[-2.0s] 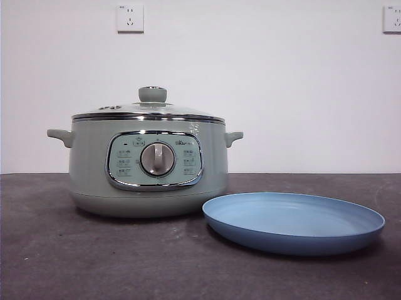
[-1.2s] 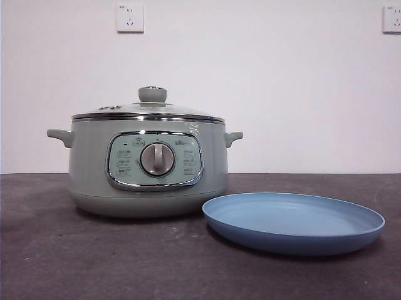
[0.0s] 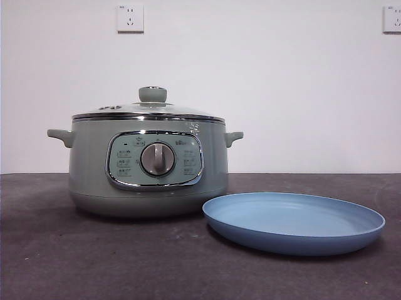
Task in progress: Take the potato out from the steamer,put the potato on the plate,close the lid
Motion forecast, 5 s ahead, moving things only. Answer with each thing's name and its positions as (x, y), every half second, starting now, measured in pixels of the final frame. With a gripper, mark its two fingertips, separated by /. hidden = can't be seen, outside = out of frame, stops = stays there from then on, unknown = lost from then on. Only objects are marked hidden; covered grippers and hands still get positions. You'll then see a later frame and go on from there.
glass steamer lid with knob: (148, 109) (148, 109) (148, 109) (148, 109) (148, 109) (148, 109) (148, 109) (148, 108) (139, 94) (68, 16) hidden
left gripper: outside outside outside (100, 18)/(130, 12) (139, 76)/(170, 63) (144, 100)/(171, 94) (148, 101)/(165, 97) (148, 100)/(165, 97) (143, 89)/(160, 86) outside outside
right gripper: outside outside outside outside outside outside outside outside outside (246, 0)/(279, 27) (144, 36)/(190, 59)

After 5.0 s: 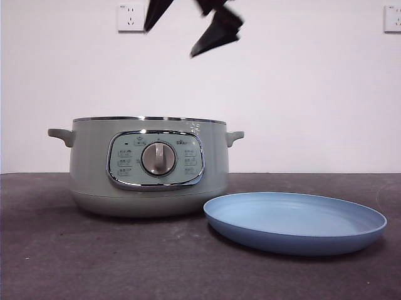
glass steamer lid with knob: hidden hidden hidden hidden hidden hidden hidden hidden (79, 14) (133, 67) (142, 100)
orange-brown potato: hidden hidden hidden (176, 47) (264, 9) (300, 91) (307, 189) (305, 206) stops
left gripper: outside outside outside outside outside outside outside outside outside (129, 51)/(150, 46) (141, 88)/(158, 84)
right gripper: (145, 32)/(191, 56) (120, 122)/(165, 126) (124, 153)/(169, 153) (147, 66)/(187, 70) outside (271, 116)/(320, 109) (275, 197)/(322, 190) (271, 190)/(321, 188) (264, 109)/(319, 121) outside outside

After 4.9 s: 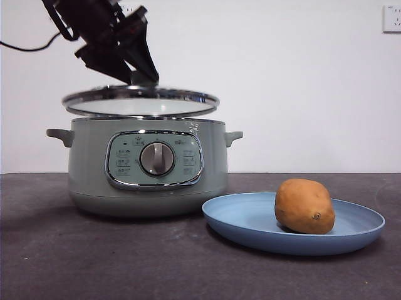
glass steamer lid with knob: (140, 99) (145, 103) (148, 107) stops
left gripper: (139, 86)/(157, 82) (144, 94)/(161, 90) (148, 100)/(165, 96) (148, 100)/(165, 97) (142, 90)/(168, 82) (130, 33)/(164, 12) outside outside outside outside outside

